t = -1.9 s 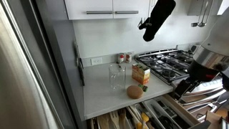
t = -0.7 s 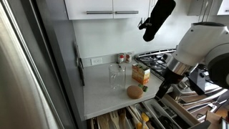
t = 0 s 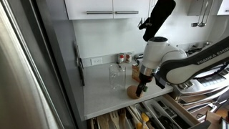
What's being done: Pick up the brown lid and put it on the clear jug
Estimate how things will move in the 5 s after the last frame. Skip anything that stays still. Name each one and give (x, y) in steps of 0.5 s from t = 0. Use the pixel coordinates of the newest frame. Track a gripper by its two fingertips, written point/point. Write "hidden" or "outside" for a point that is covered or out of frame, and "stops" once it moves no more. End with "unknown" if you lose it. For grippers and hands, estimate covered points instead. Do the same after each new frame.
brown round lid: (135, 92) (135, 92) (135, 92) (135, 92) (135, 92) (135, 92) (135, 91) (135, 91) (136, 92) (140, 93) (144, 94)
gripper: (143, 87)/(138, 96) (141, 87)/(137, 96) (142, 84)/(137, 92) (140, 86)/(135, 95) (137, 86)/(132, 96) (135, 86)/(130, 96) (133, 86)/(129, 95) (132, 87)/(129, 94) (134, 88)/(132, 95) (138, 89)/(137, 97) (143, 89)/(140, 99)

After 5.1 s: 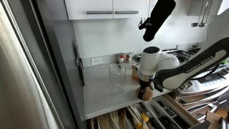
brown round lid: (145, 94) (145, 94) (145, 94) (145, 94) (145, 94) (145, 94) (145, 94) (145, 94) (144, 94) (142, 92) (140, 91)
gripper: (144, 89)/(140, 99) (145, 88)/(140, 96) (147, 84)/(141, 91) (156, 85)/(148, 88) (157, 92)/(149, 90) (157, 97)/(149, 91) (154, 99)/(146, 91) (151, 98)/(146, 91) (151, 97)/(146, 92) (150, 95)/(145, 89) (148, 88)/(144, 83)

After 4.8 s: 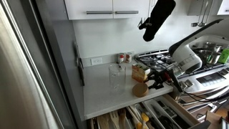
brown round lid: (140, 90) (139, 92) (138, 94) (137, 94) (137, 94) (137, 94) (136, 94) (136, 94) (136, 94) (135, 93) (135, 87)
gripper: (148, 89)/(144, 83) (147, 92)/(143, 86) (146, 98)/(142, 92) (144, 98)/(139, 90) (147, 104)/(141, 97) (147, 104)/(141, 97) (146, 104)/(139, 95) (141, 102)/(136, 93) (140, 101)/(136, 94) (140, 99)/(137, 93) (140, 89)/(138, 85)

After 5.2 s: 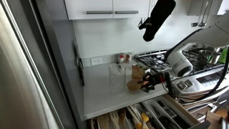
brown round lid: (135, 85) (136, 78) (138, 71) (136, 66) (135, 62) (130, 60) (127, 59) (121, 60) (119, 62) (116, 62) (115, 62)
gripper: (139, 88)/(138, 84) (140, 82)/(139, 78) (142, 76)/(142, 71) (143, 69)/(143, 64) (140, 66)/(140, 62) (136, 65)/(137, 60) (134, 64)/(134, 59) (128, 64)/(127, 59) (126, 65)/(124, 61) (122, 66)/(120, 62) (121, 65)/(119, 61)

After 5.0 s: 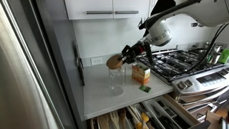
brown round lid: (115, 62) (115, 61) (116, 62) (116, 62) (117, 64) (117, 65) (117, 66) stops
gripper: (121, 65)/(119, 61) (121, 64)/(119, 61) (122, 64)/(120, 60) (122, 65)/(120, 61) (123, 66)/(121, 62) (123, 66)/(121, 62) (123, 66)/(121, 62) (125, 67)/(121, 59) (127, 64)/(122, 55) (129, 58)/(124, 50) (126, 58)/(123, 51)

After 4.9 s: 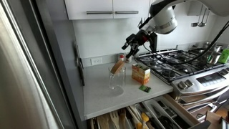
gripper: (126, 58)/(123, 50) (123, 59)/(122, 54) (119, 57)/(119, 55) (119, 59)/(118, 57) (119, 60)/(119, 58) (121, 61)/(120, 59) (121, 61)/(121, 59) (122, 61)/(121, 59) (122, 62)/(123, 61) (125, 58)/(125, 56) (127, 63)/(128, 61)

